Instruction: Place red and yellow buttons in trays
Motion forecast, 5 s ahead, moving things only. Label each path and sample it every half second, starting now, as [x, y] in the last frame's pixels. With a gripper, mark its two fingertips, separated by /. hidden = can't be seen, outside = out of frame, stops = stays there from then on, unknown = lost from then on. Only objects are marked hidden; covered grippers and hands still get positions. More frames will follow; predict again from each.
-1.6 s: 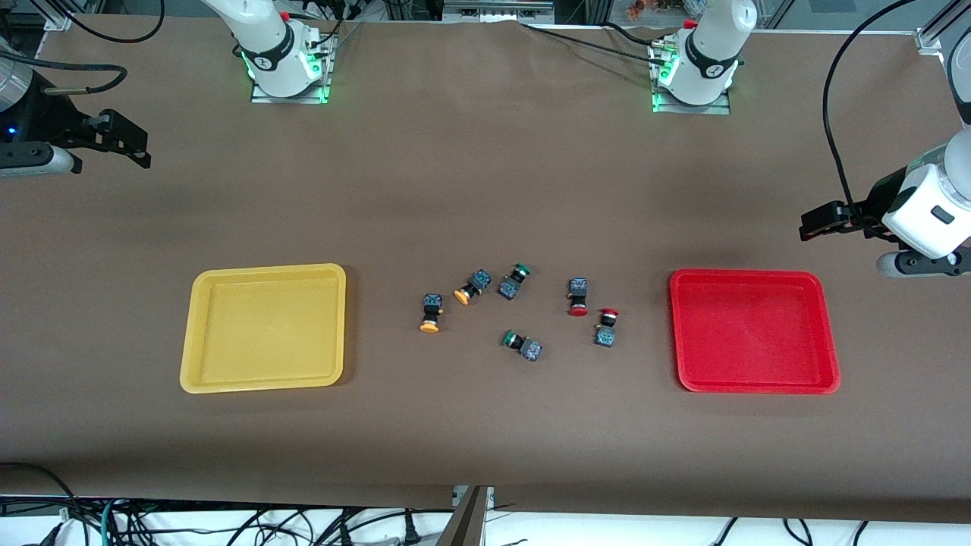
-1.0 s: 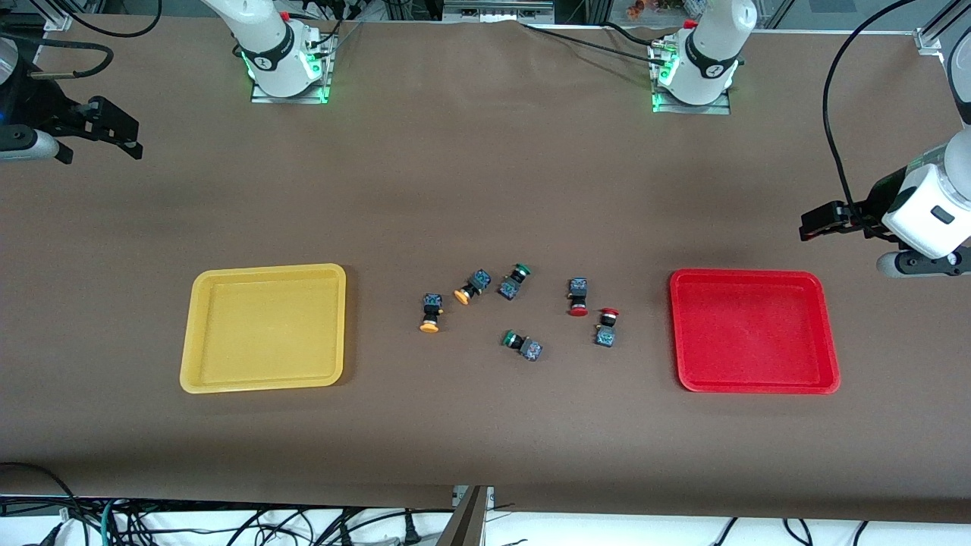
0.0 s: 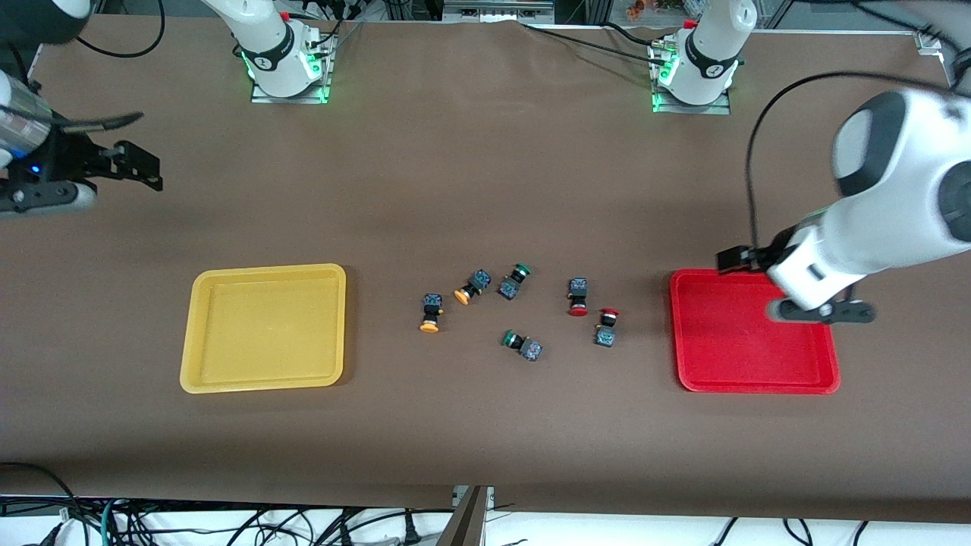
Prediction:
yellow push button: [431, 312] [431, 312] [431, 312] [431, 312] [431, 312] [427, 314] [417, 317] [336, 328] [277, 335] stops
red push button: [605, 328] [605, 328] [605, 328] [605, 328] [605, 328] [658, 337] [740, 350] [769, 334] [787, 323] [778, 323] hidden
robot's left gripper: [719, 270]/[771, 272] [624, 306]/[669, 308] [596, 323]/[637, 325] [594, 335]/[634, 338] [593, 335]/[625, 338] [611, 349]/[629, 350] [730, 357]/[748, 361] [771, 337]/[788, 340] [777, 329]/[794, 330] [746, 336]/[783, 341] [634, 321]/[675, 325]
robot's right gripper: [99, 193]/[158, 186] [159, 225]/[213, 214] [319, 305]/[362, 301] [398, 323]/[437, 325] [422, 317]/[459, 320] [418, 320]/[448, 323] [410, 328]/[423, 329] [312, 342]/[326, 340] [260, 343]/[286, 337] [301, 335]/[338, 336] [415, 299]/[447, 313]

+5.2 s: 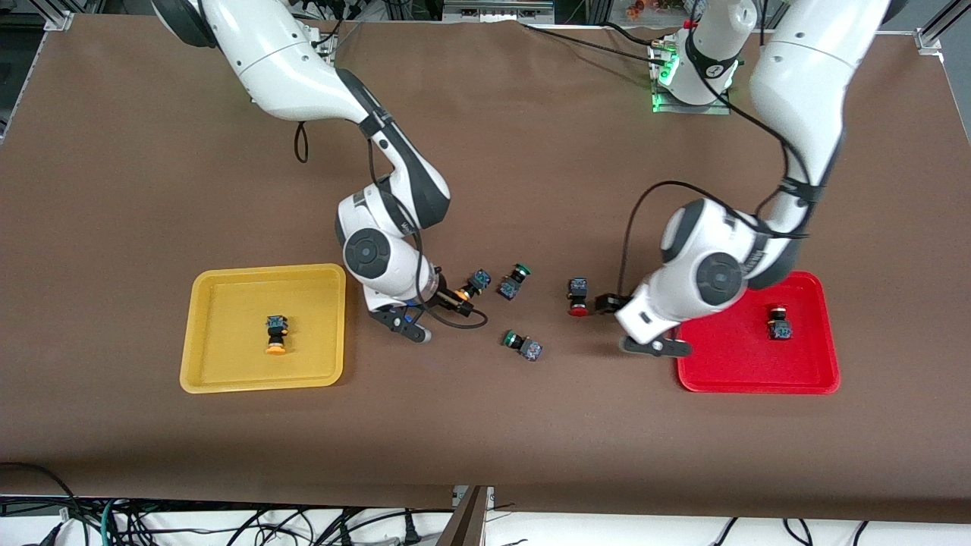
yellow push button: [472, 287] [472, 287] [459, 290] [327, 301] [312, 316] stops
red push button: [578, 296] hidden hidden hidden hidden [713, 318] stops
robot's left gripper: [600, 309]/[640, 314] [566, 297]/[605, 304] [556, 293]/[593, 298] [578, 303]/[595, 305] [679, 333]/[697, 335] [711, 321]/[728, 325] [705, 320]/[730, 325] [718, 316]/[764, 323] [774, 250]/[831, 254] [807, 208]/[869, 209] [802, 204]/[862, 199]
robot's right gripper: [433, 293]/[463, 309] [454, 288]/[481, 306] [451, 296]/[462, 303] [320, 313]/[335, 315] [289, 317]/[314, 318] [259, 301]/[305, 303] [160, 214]/[217, 212] [137, 193]/[196, 188] [129, 193]/[190, 188] [142, 198]/[202, 192] [143, 201]/[202, 195]

